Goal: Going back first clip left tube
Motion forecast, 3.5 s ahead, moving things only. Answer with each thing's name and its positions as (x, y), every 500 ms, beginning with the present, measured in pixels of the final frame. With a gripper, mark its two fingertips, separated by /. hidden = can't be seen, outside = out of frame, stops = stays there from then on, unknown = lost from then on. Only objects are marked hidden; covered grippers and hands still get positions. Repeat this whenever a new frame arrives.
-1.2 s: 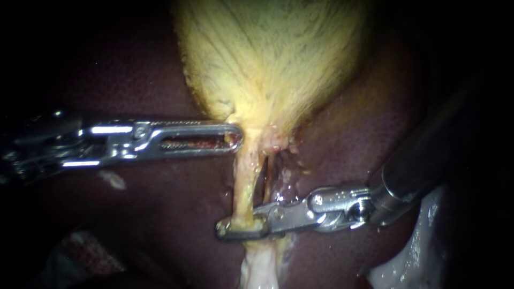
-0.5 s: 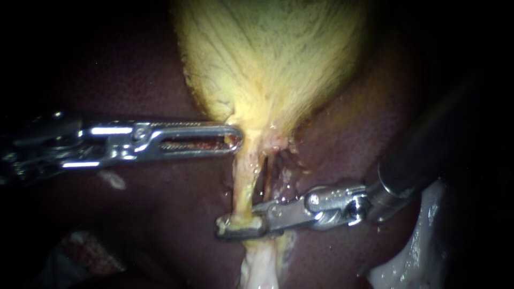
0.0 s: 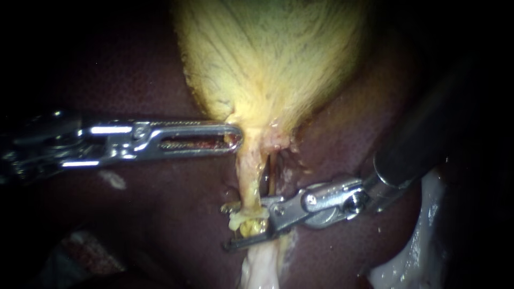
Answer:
left gripper: (243, 136)/(239, 140) (242, 136)/(239, 141) (240, 136)/(237, 141) (241, 136)/(237, 141) (241, 136)/(238, 141) (244, 136)/(241, 141) (250, 138)/(247, 143) (257, 140)/(253, 145)
right gripper: (222, 209)/(224, 246) (227, 196)/(234, 239) (255, 186)/(252, 231) (282, 174)/(279, 222) (308, 160)/(307, 212) (324, 152)/(324, 207) stops

